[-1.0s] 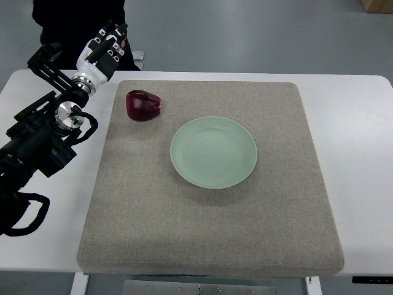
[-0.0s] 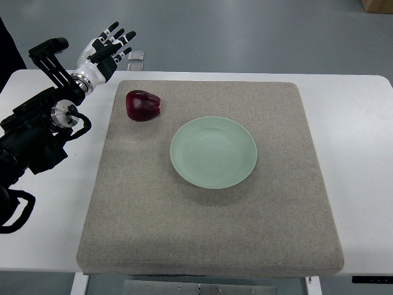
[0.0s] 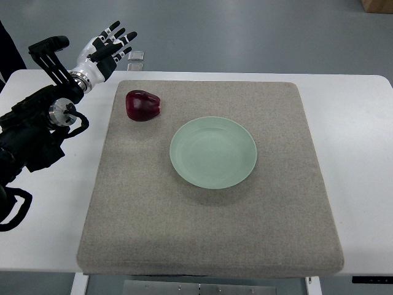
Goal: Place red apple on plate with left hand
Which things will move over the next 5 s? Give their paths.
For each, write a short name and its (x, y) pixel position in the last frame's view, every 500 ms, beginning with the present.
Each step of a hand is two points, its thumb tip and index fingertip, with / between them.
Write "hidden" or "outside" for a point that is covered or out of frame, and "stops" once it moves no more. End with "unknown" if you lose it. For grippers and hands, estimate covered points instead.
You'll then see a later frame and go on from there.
dark red apple: (143, 106) (143, 106) (143, 106) (143, 106) (143, 105) (144, 104) (145, 104) (149, 101) (179, 103) (209, 118) (218, 135)
black and white robot hand: (136, 34)/(119, 22) (159, 48)/(145, 20) (155, 89)/(160, 49) (150, 111)/(171, 72) (143, 119)/(168, 80) (139, 120)/(165, 81) (139, 119)/(159, 89) (143, 116)/(162, 90) (172, 120)/(194, 93) (199, 136)/(226, 109) (207, 152)/(235, 126)

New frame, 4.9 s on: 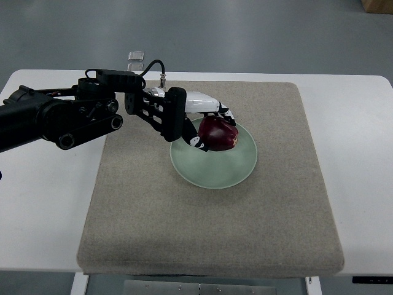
dark red apple: (218, 133) (218, 141) (217, 143) stops
black and white robot hand: (207, 151)/(235, 125) (207, 157)/(235, 132) (203, 159)/(239, 122) (187, 135)/(217, 95) (181, 99)/(193, 54) (172, 59)/(164, 18) (156, 17)/(127, 0) (135, 2)/(110, 0) (133, 5)/(110, 4) (138, 8)/(115, 7) (141, 9)/(117, 8)

